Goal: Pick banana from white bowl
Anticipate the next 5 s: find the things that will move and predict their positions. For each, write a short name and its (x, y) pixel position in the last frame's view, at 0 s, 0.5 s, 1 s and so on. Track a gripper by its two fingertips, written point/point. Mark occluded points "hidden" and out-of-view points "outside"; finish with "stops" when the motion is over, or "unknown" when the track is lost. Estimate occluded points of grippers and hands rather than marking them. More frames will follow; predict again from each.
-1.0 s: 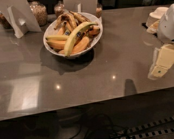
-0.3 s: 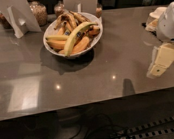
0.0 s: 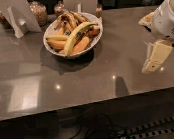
robot gripper: (139, 23)/(144, 72) (121, 12)/(131, 61) (99, 7)/(116, 54) (94, 6)/(113, 53) (85, 4)/(106, 50) (74, 8)/(95, 46) (68, 19)/(82, 40) (67, 24)/(80, 41) (66, 27)/(79, 42) (69, 29)/(79, 42) (71, 30)/(79, 41)

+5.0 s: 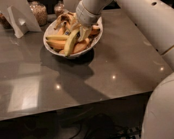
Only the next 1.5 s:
yellow-green banana with blue sticker: (76, 34) (76, 35) (77, 32) (78, 29)
robot gripper: (71, 30)/(79, 41) (71, 31)/(78, 41) (72, 29)/(80, 39) (73, 26)/(81, 37)

